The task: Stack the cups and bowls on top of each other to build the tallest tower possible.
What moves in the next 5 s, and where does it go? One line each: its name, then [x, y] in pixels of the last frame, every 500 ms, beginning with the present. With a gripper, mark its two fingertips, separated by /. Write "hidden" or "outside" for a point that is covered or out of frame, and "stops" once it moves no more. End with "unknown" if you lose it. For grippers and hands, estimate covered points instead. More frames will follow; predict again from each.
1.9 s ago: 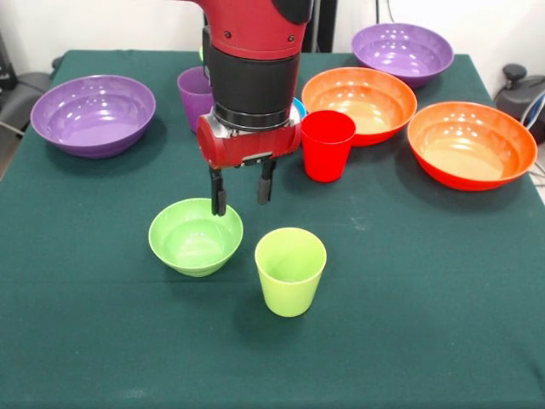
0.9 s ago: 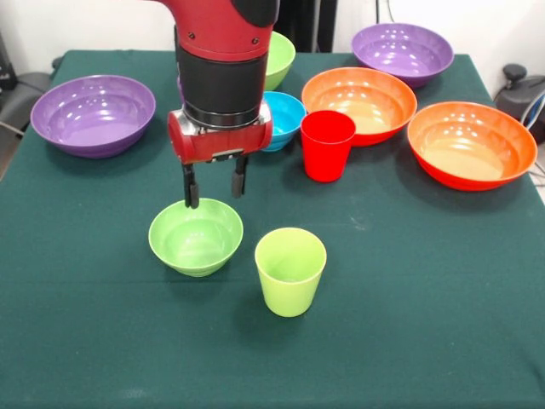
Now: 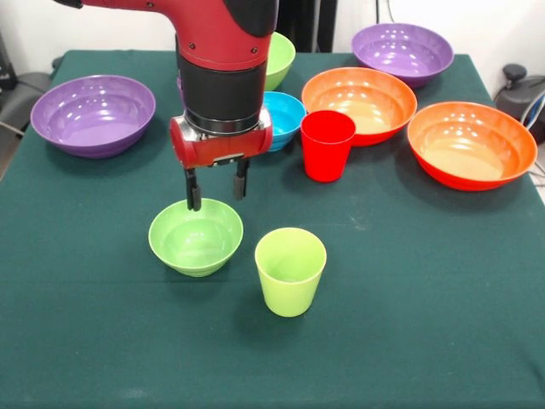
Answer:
small green bowl: [196, 237] [196, 237] [196, 237] [196, 237] [196, 237] [205, 233] [187, 258] [183, 268] [162, 241] [151, 213] [191, 194]
gripper: [238, 199]/[206, 206] [240, 199]/[208, 206] [243, 199]/[211, 207] [253, 205]/[222, 213] [268, 214]/[238, 223] [254, 225]/[254, 225] [238, 247]/[238, 247] [235, 252]/[235, 252] [222, 230]/[222, 230] [206, 188]/[206, 188] [245, 167]/[245, 167]

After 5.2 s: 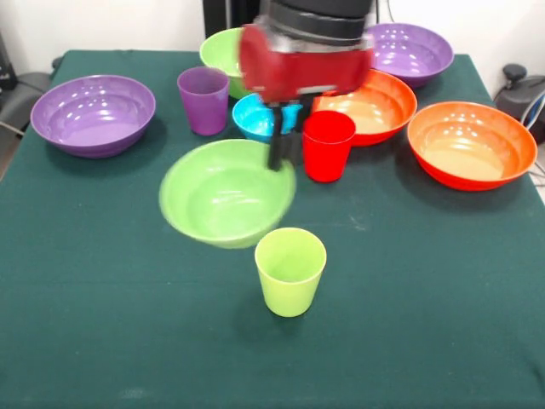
small green bowl: [227, 193] [353, 193] [379, 185] [364, 195] [349, 204] [317, 206] [278, 209] [274, 220] [280, 228] [264, 223] [256, 219]
gripper: [294, 166]/[294, 166] [414, 161]/[414, 161] [437, 153]/[437, 153] [423, 164]/[423, 164] [408, 173]/[408, 173] [375, 176]/[375, 176] [343, 180]/[343, 180] [342, 189]/[342, 189] [349, 196]/[349, 196] [329, 193]/[329, 193] [318, 192]/[318, 192]

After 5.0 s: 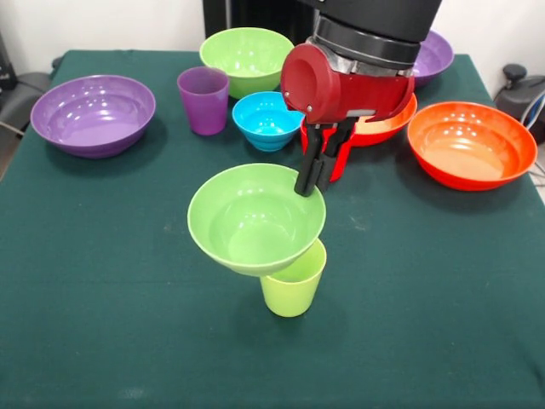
small green bowl: [256, 219] [261, 209] [263, 208] [262, 210] [260, 210] [266, 210] [280, 206] [285, 207] [290, 214] [289, 218] [289, 229]
gripper: [318, 192]/[318, 192] [319, 185]/[319, 185] [324, 183]/[324, 183] [320, 185]/[320, 185] [317, 187]/[317, 187] [325, 187]/[325, 187] [341, 183]/[341, 183] [345, 185]/[345, 185] [349, 191]/[349, 191] [349, 194]/[349, 194] [344, 205]/[344, 205]

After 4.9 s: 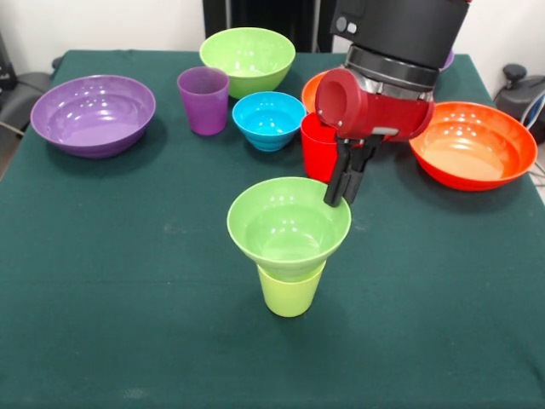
small green bowl: [289, 228] [290, 233] [291, 236] [292, 236] [284, 235] [273, 233] [274, 233] [278, 231] [290, 230] [301, 228] [295, 225]
gripper: [345, 204]/[345, 204] [343, 211]/[343, 211] [342, 217]/[342, 217] [344, 216]/[344, 216] [337, 215]/[337, 215] [324, 213]/[324, 213] [325, 214]/[325, 214] [328, 214]/[328, 214] [343, 211]/[343, 211] [352, 210]/[352, 210] [346, 208]/[346, 208]

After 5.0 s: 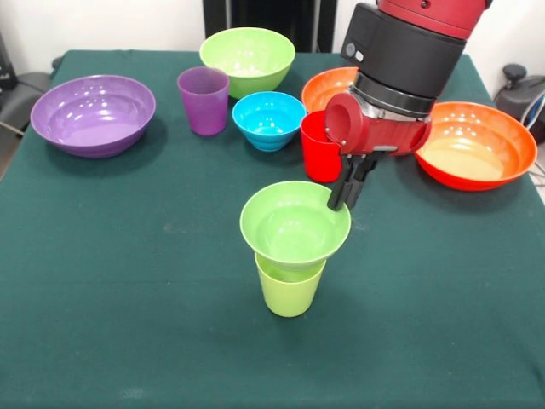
small green bowl: [295, 225] [295, 225] [293, 229] [290, 235] stops
gripper: [346, 208]/[346, 208] [346, 208]/[346, 208] [348, 208]/[343, 208] [360, 209]/[332, 210] [363, 214]/[335, 215] [363, 209]/[334, 209] [368, 165]/[337, 161] [398, 116]/[365, 108] [365, 98]/[334, 92] [316, 101]/[286, 94] [303, 109]/[276, 103]

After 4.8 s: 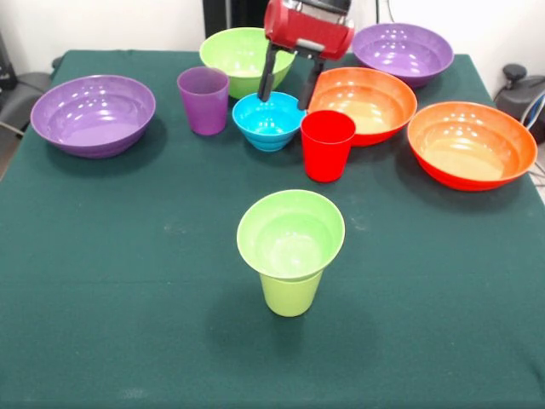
gripper: [301, 108]/[273, 102] [323, 108]/[296, 102] [331, 103]/[304, 96] [326, 98]/[297, 91] [332, 109]/[302, 101] [347, 126]/[315, 117] [361, 139]/[328, 130] [388, 146]/[355, 138] [398, 147]/[367, 140] stops

